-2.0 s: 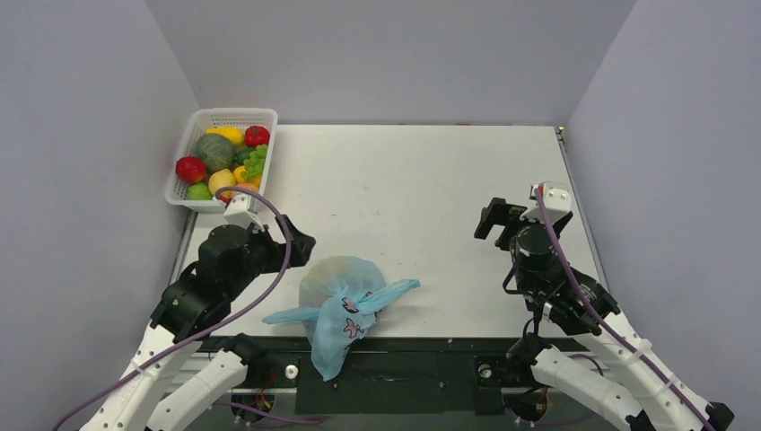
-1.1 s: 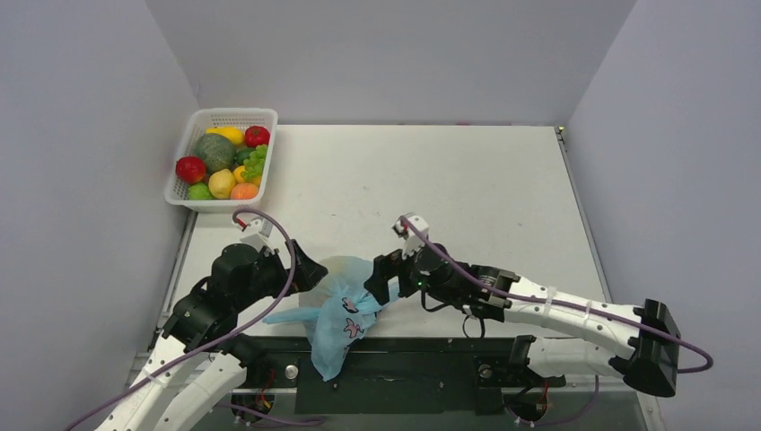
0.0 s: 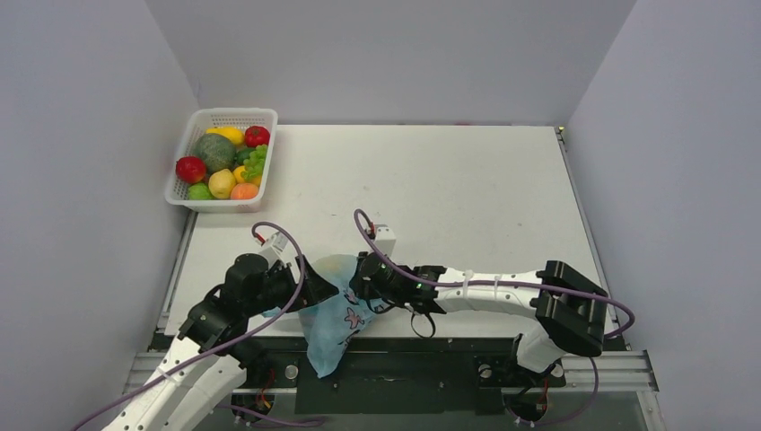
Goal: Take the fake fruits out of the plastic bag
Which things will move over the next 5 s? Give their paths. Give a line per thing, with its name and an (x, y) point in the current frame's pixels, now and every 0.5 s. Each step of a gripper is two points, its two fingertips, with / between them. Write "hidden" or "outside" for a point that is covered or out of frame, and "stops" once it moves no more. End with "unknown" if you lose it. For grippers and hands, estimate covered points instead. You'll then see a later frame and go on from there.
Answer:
light blue printed plastic bag: (338, 306) (378, 272) (376, 281) (378, 282) (378, 284) (377, 285) (378, 283) (380, 282) stops
robot's left gripper: (317, 295)/(337, 289) (332, 289)/(353, 283) (357, 275)/(382, 277) (355, 287)/(357, 287) (348, 297)/(349, 297) (352, 297)/(354, 297) (354, 296)/(355, 296) (355, 296)/(357, 296) (348, 293)/(355, 292) (357, 255)/(383, 257) (372, 261)/(385, 262)
robot's right gripper: (351, 282)/(354, 282) (390, 243)/(392, 243) (384, 251)/(386, 251) (401, 239)/(403, 239) (408, 253)/(416, 252) (375, 263)/(397, 263) (375, 264)/(393, 269) (382, 267)/(384, 267) (406, 243)/(407, 244) (399, 246)/(400, 246) (399, 249)/(400, 249)

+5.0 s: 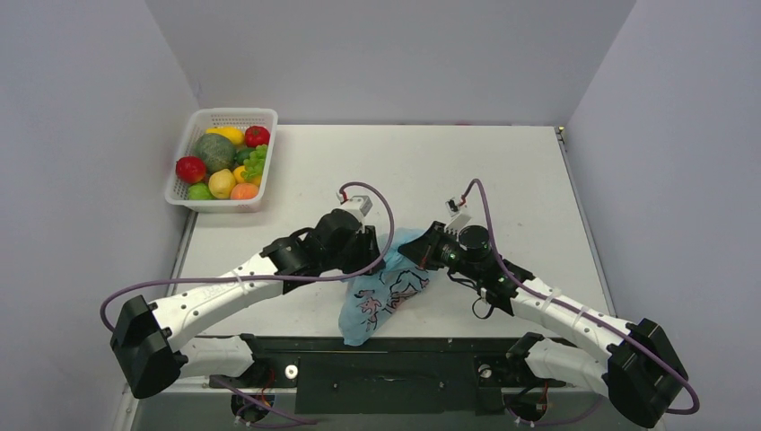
light blue printed plastic bag: (383, 279) (386, 280) (391, 279) (396, 279) (398, 278) (397, 274) (389, 254) (377, 225) (381, 217) (388, 209) (390, 208)
robot's left gripper: (372, 262)/(383, 264) (360, 265)/(362, 265) (334, 272)/(336, 272) (339, 275)/(341, 275) (346, 277)/(348, 277) (347, 280)/(349, 280) (325, 249)/(327, 249) (308, 202)/(309, 201) (303, 250)/(325, 246) (309, 212)/(331, 210) (322, 142)/(349, 141)
robot's right gripper: (399, 249)/(400, 249) (409, 244)/(410, 244) (436, 239)/(437, 239) (414, 253)/(431, 254) (393, 257)/(408, 263) (398, 244)/(406, 248) (419, 217)/(419, 218) (413, 178)/(414, 179) (400, 231)/(404, 232) (405, 245)/(421, 246) (420, 230)/(444, 230)

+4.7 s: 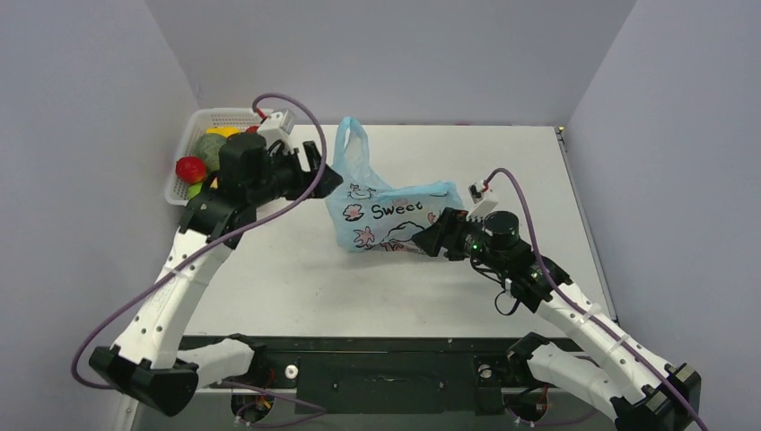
light blue printed plastic bag: (390, 208) (390, 208) (381, 223) (382, 239) (384, 245) (384, 241) (390, 205) (387, 206) (377, 240) (376, 249) (377, 254)
robot's left gripper: (315, 179)/(340, 178) (336, 131)/(359, 132) (339, 173)/(341, 173) (333, 210)/(334, 210) (334, 221)/(335, 221) (332, 221)/(333, 220) (321, 151)/(322, 150) (318, 168)/(319, 168) (295, 252)/(313, 247) (305, 225)/(323, 228) (349, 239)/(373, 248)
robot's right gripper: (414, 237)/(434, 237) (423, 232)/(448, 230) (415, 221)/(445, 213) (382, 249)/(416, 222) (392, 238)/(421, 210) (411, 201)/(413, 199) (467, 138)/(470, 139) (450, 175)/(452, 175) (420, 266)/(421, 265) (412, 273)/(415, 272) (414, 273)/(417, 272)

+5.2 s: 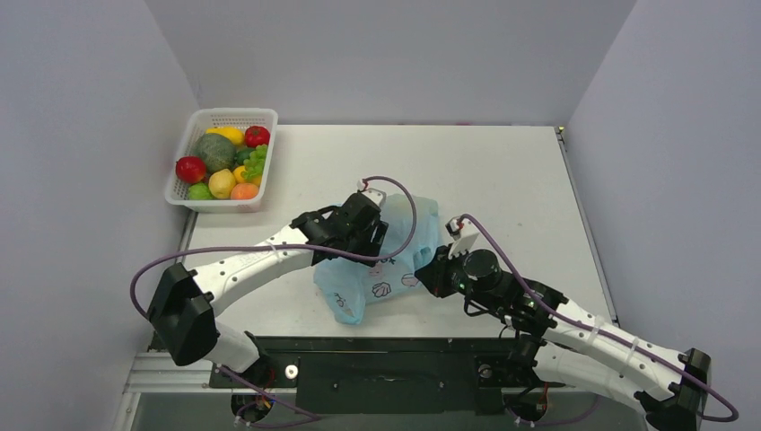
robot's left gripper: (348, 247)/(372, 256) (351, 252)/(360, 255) (366, 227)/(368, 228) (365, 234)/(366, 235) (368, 235)/(369, 235) (365, 236)/(366, 236) (352, 242)/(360, 242) (349, 281)/(368, 285) (351, 277)/(372, 278) (359, 269)/(364, 268) (344, 268)/(360, 268)
robot's right gripper: (415, 273)/(418, 272) (417, 279)/(419, 278) (423, 304)/(425, 304) (419, 273)/(445, 260) (407, 262)/(442, 242) (409, 251)/(441, 240) (418, 244)/(420, 243) (407, 252)/(409, 252) (407, 250)/(409, 249) (406, 253)/(408, 252) (413, 252)/(415, 251)

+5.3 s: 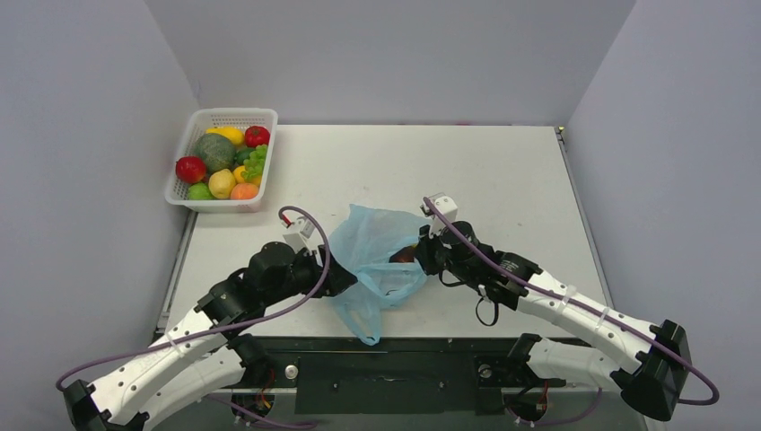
light blue printed plastic bag: (378, 263) (378, 263) (378, 248) (380, 243) (387, 240) (387, 245) (385, 245) stops
robot's left gripper: (340, 277)/(355, 277) (350, 297)/(371, 295) (349, 269)/(351, 269) (318, 231)/(319, 230) (323, 246)/(325, 245) (326, 236)/(327, 235) (320, 211)/(321, 210) (298, 222)/(318, 216) (360, 272)/(371, 275) (366, 254)/(371, 254) (339, 257)/(361, 257)
robot's right gripper: (414, 251)/(416, 250) (412, 252)/(413, 251) (410, 253)/(412, 252) (421, 263)/(425, 262) (435, 269)/(459, 272) (408, 274)/(432, 275) (429, 282)/(431, 282) (424, 263)/(426, 263) (417, 266)/(419, 265) stops

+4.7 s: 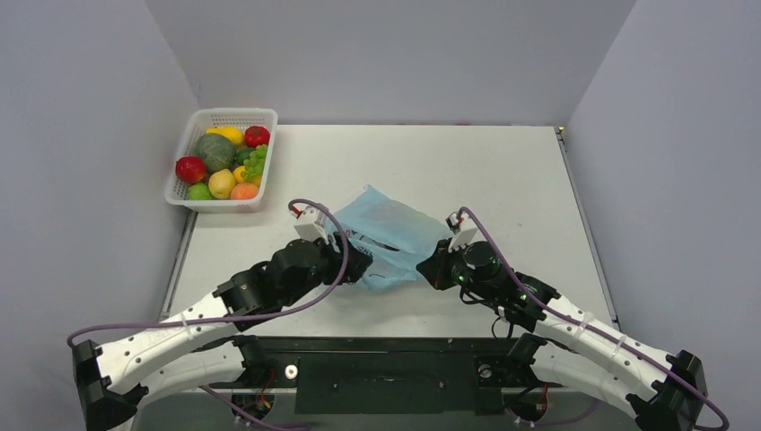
light blue printed plastic bag: (383, 240) (380, 240) (380, 241) (378, 245) (378, 250) (372, 248) (373, 248) (375, 251) (380, 255) stops
robot's left gripper: (351, 258)/(370, 257) (350, 258)/(374, 258) (391, 257)/(393, 258) (400, 273)/(401, 274) (397, 290)/(401, 294) (361, 283)/(372, 290) (330, 273)/(347, 277) (348, 264)/(354, 264) (373, 253)/(388, 253) (381, 260)/(409, 264) (384, 248)/(399, 253)
robot's right gripper: (418, 266)/(419, 265) (416, 267)/(418, 267) (414, 267)/(429, 268) (408, 260)/(434, 269) (404, 268)/(408, 269) (400, 255)/(402, 255) (401, 255)/(402, 255) (400, 256)/(401, 255) (409, 269)/(410, 269) (418, 287)/(419, 287) (421, 284)/(423, 284)

